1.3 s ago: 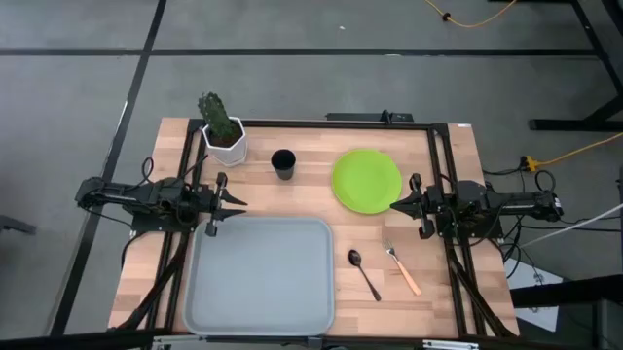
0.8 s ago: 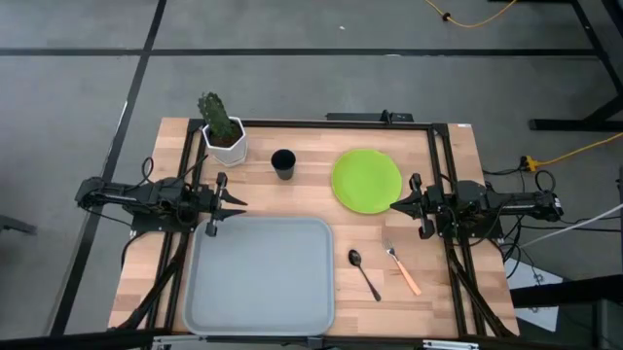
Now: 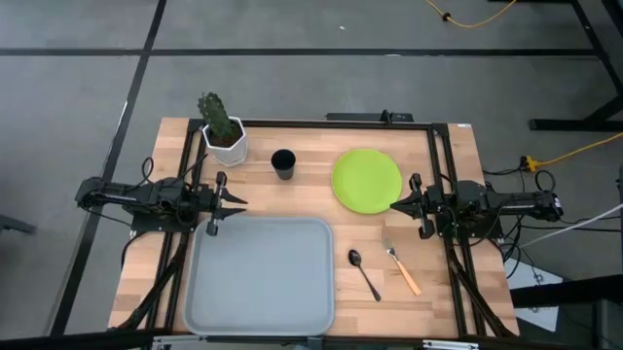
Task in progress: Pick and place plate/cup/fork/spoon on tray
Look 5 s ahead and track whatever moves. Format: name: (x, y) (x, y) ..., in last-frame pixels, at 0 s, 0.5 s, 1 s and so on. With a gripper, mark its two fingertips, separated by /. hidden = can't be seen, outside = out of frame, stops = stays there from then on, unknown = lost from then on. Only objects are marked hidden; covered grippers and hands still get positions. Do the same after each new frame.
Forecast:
robot's left gripper: (248, 203)/(247, 209) (248, 198)/(248, 204) (248, 193)/(248, 199) (248, 193)/(248, 198) (244, 177)/(246, 183) (229, 162)/(231, 168) (268, 168)/(270, 174) (295, 181)/(297, 186) (296, 180)/(298, 186) (296, 167)/(298, 174) (302, 158)/(304, 165)
robot's right gripper: (391, 206)/(391, 205) (393, 204)/(392, 203) (394, 202)/(393, 202) (398, 200)/(398, 199) (394, 209)/(394, 208) (403, 184)/(403, 183) (380, 171)/(381, 171) (374, 182)/(375, 182) (372, 188)/(372, 188) stops

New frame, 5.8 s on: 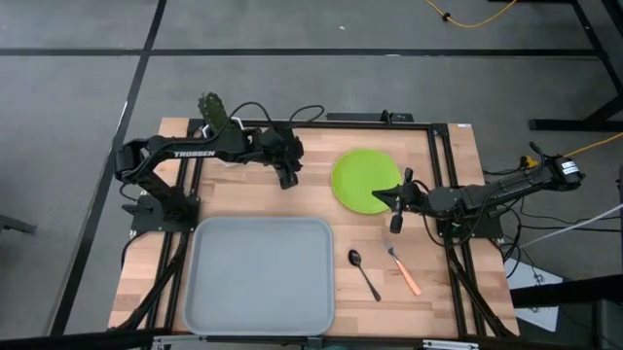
robot's left gripper: (302, 158)/(303, 165) (295, 160)/(297, 167) (292, 162)/(294, 169) (289, 164)/(291, 172) (286, 166)/(288, 173) (289, 170)/(290, 177) (291, 166)/(291, 166) (303, 185)/(303, 185) (281, 223)/(281, 223) (248, 258)/(248, 258) (226, 255)/(226, 255)
robot's right gripper: (372, 193)/(372, 193) (372, 193)/(372, 193) (372, 193)/(372, 193) (372, 194)/(372, 193) (372, 194)/(373, 194) (372, 194)/(373, 194) (372, 194)/(373, 194) (372, 194)/(373, 194) (371, 207)/(371, 207) stops

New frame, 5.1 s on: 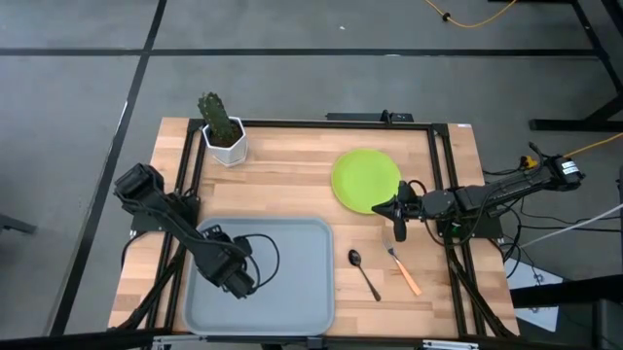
robot's left gripper: (225, 254)/(225, 254) (226, 252)/(226, 253) (226, 251)/(227, 253) (225, 250)/(227, 253) (224, 251)/(225, 254) (224, 252)/(226, 255) (224, 252)/(226, 255) (220, 249)/(224, 255) (230, 246)/(234, 252) (246, 260)/(248, 267) (228, 255)/(232, 261)

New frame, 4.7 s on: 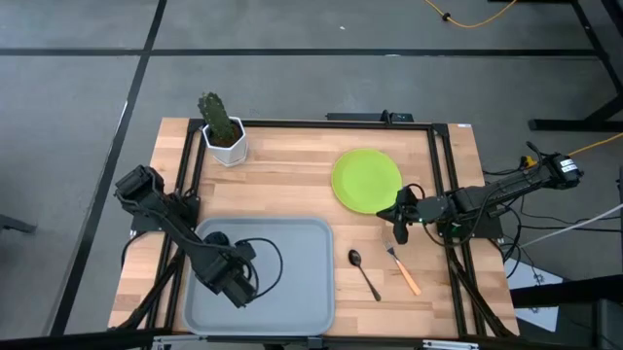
robot's left gripper: (233, 260)/(236, 266) (226, 248)/(229, 254) (247, 241)/(250, 248) (258, 203)/(259, 210) (246, 195)/(249, 203) (232, 180)/(236, 187) (243, 185)/(245, 192) stops
robot's right gripper: (376, 215)/(377, 214) (376, 215)/(377, 214) (376, 215)/(377, 214) (376, 209)/(376, 209) (379, 192)/(379, 191) (375, 178)/(375, 178) (348, 162)/(349, 161) (366, 192)/(366, 192) (366, 196)/(367, 195) (358, 207)/(360, 201) (347, 214)/(350, 207)

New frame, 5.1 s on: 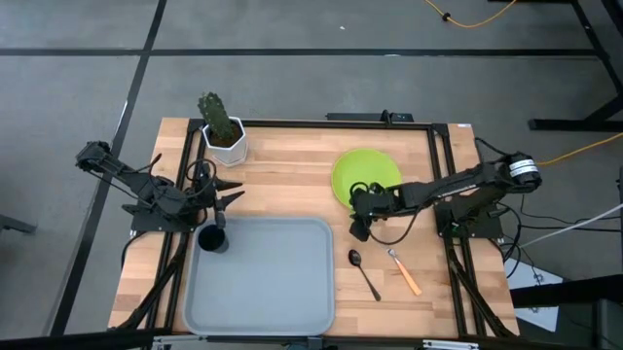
green plate: (366, 181) (366, 181) (366, 181) (365, 181) (359, 189) (326, 230) (293, 271) (280, 288) stops
robot's left gripper: (244, 185)/(246, 191) (244, 185)/(246, 191) (244, 185)/(246, 191) (244, 185)/(246, 191) (244, 185)/(246, 191) (245, 190)/(247, 197) (245, 190)/(247, 197) (247, 199)/(248, 206) stops
robot's right gripper: (351, 217)/(354, 211) (358, 216)/(359, 209) (359, 209)/(361, 202) (365, 201)/(367, 195) (343, 205)/(343, 205) (317, 241)/(317, 241) (312, 279)/(312, 279) (321, 288)/(321, 288) (324, 292)/(324, 292) (296, 294)/(296, 294) (313, 300)/(313, 300)

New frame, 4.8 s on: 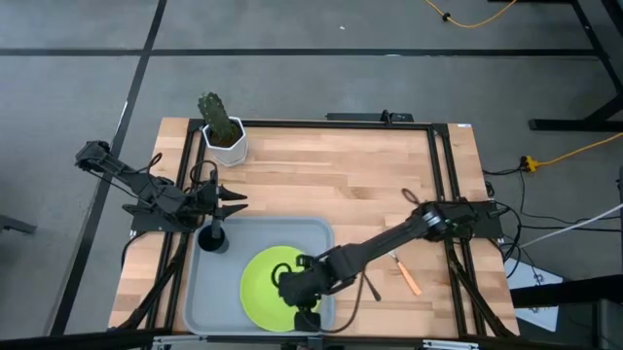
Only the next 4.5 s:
green plate: (280, 288) (280, 288) (280, 288) (278, 287) (271, 283) (263, 280) stops
robot's right gripper: (294, 301)/(294, 301) (320, 308)/(320, 307) (325, 307)/(325, 307) (320, 311)/(320, 311) (309, 297)/(310, 296) (306, 298)/(306, 298) (338, 278)/(338, 277) (370, 239)/(371, 238) (407, 254)/(408, 254) (393, 283)/(394, 283)

